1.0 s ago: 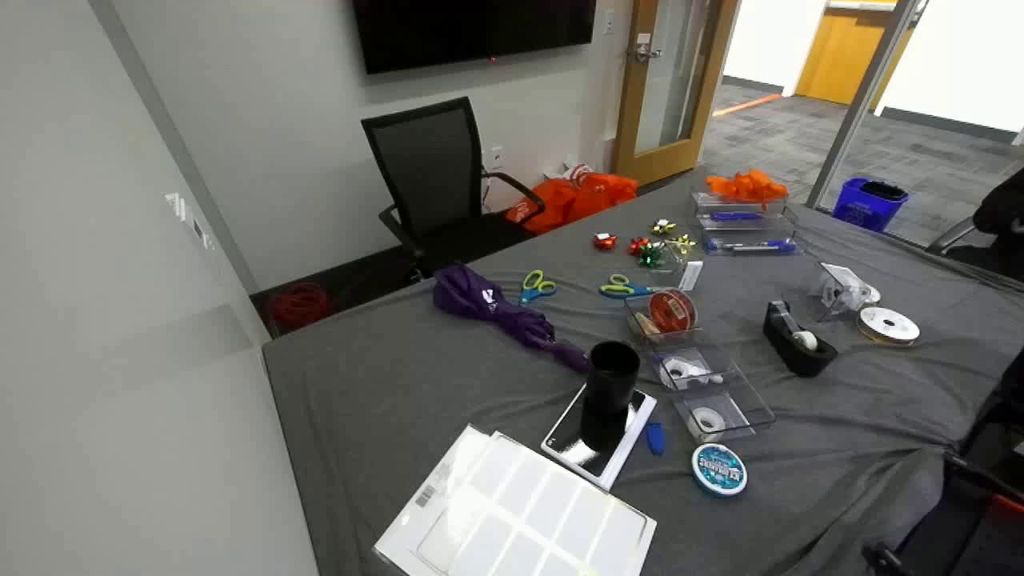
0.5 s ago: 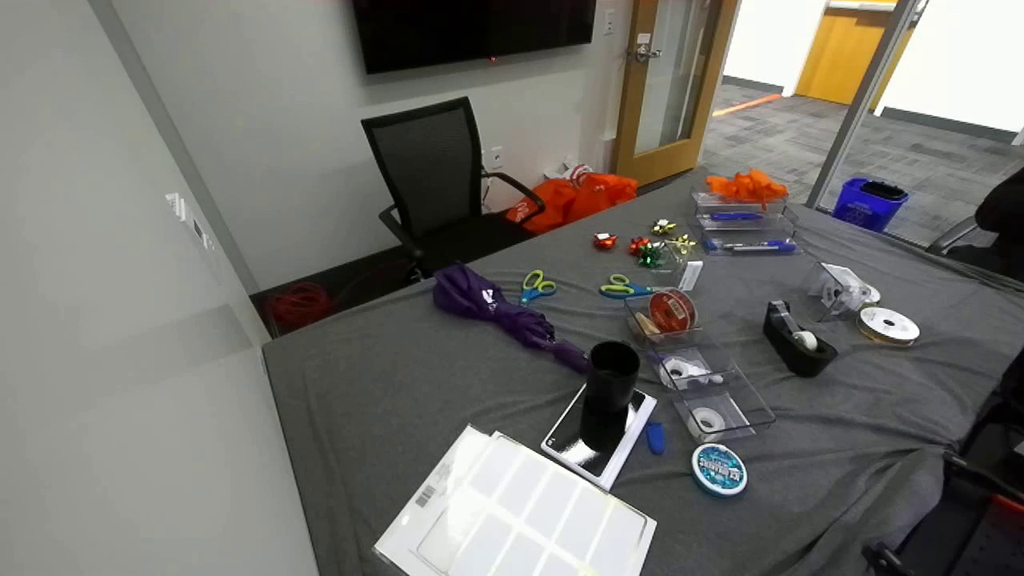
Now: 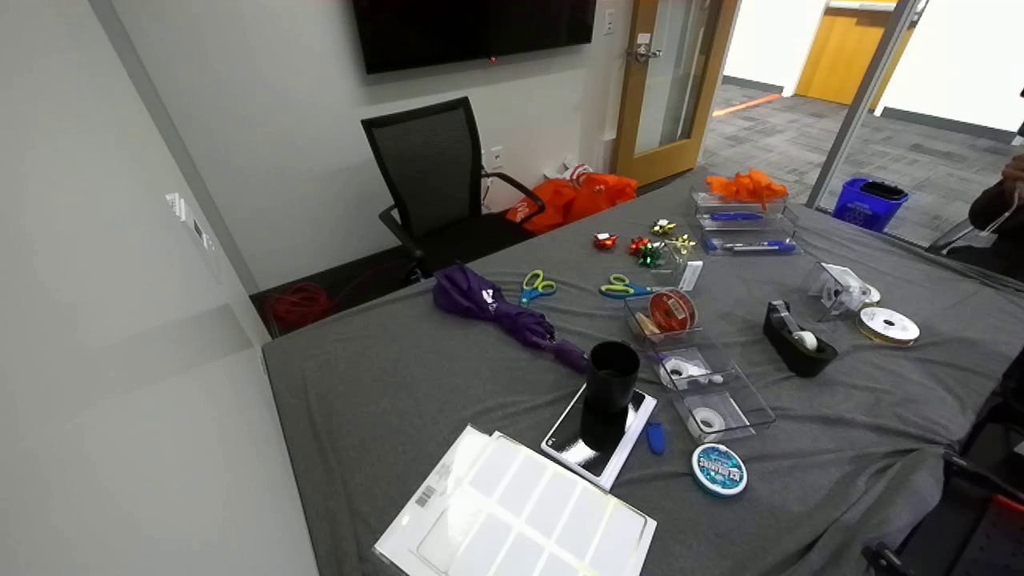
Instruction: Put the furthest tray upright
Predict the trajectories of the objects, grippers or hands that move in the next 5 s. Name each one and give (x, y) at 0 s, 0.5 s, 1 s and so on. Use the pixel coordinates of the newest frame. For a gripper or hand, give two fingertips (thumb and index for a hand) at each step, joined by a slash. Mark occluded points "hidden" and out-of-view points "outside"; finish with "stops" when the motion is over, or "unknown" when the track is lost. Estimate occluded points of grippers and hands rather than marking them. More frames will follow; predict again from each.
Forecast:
human hand: (1021, 162)/(1006, 168) (967, 171)/(946, 183) (1018, 141)/(998, 150) outside (998, 142)/(974, 154) (963, 186)/(939, 196) (963, 221)/(939, 227) outside outside outside outside
gripper: outside (1019, 90)/(945, 119) (907, 88)/(842, 109) (912, 82)/(846, 103) (819, 126)/(759, 140) (738, 161)/(689, 170) (705, 191)/(662, 199) (700, 199)/(658, 209) (697, 205)/(658, 217) (691, 227)/(656, 240) (690, 244)/(656, 255)

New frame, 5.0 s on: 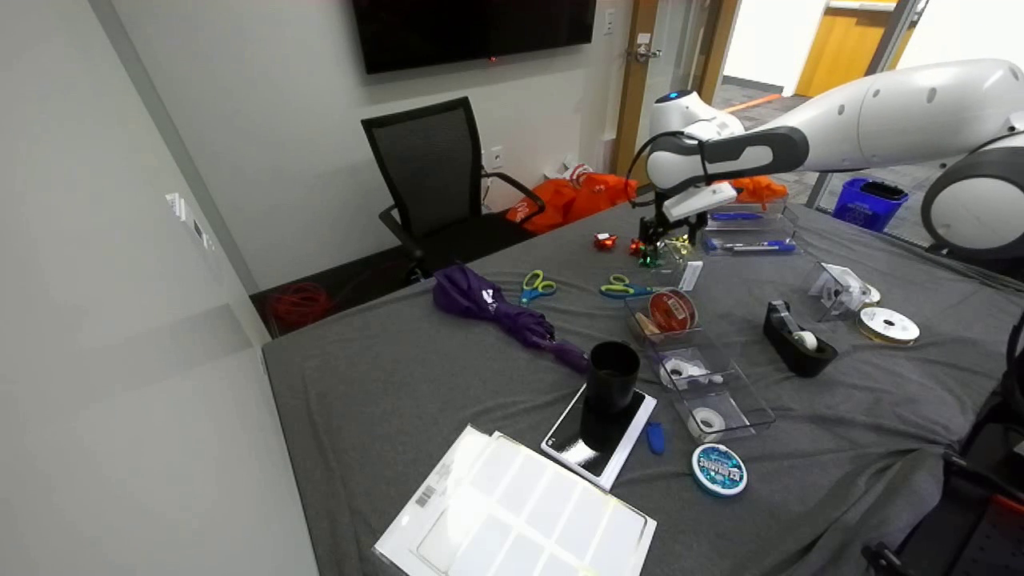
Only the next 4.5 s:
clear plastic tray: (672, 272) (675, 272) (679, 265) (684, 257) (688, 250) (681, 248) (674, 246) (674, 248) (702, 265) (728, 280)
green gift bow: (650, 256) (650, 256) (651, 254) (652, 253) (653, 251) (644, 255) (635, 259) (627, 263) stops
gripper: (690, 244)/(656, 255) (705, 252)/(675, 262) (711, 256)/(699, 259) (718, 258)/(717, 259) (712, 239)/(710, 240) (698, 226)/(696, 226) (691, 238)/(690, 238) (694, 240)/(693, 240) (740, 267)/(739, 268) (753, 276)/(742, 279)

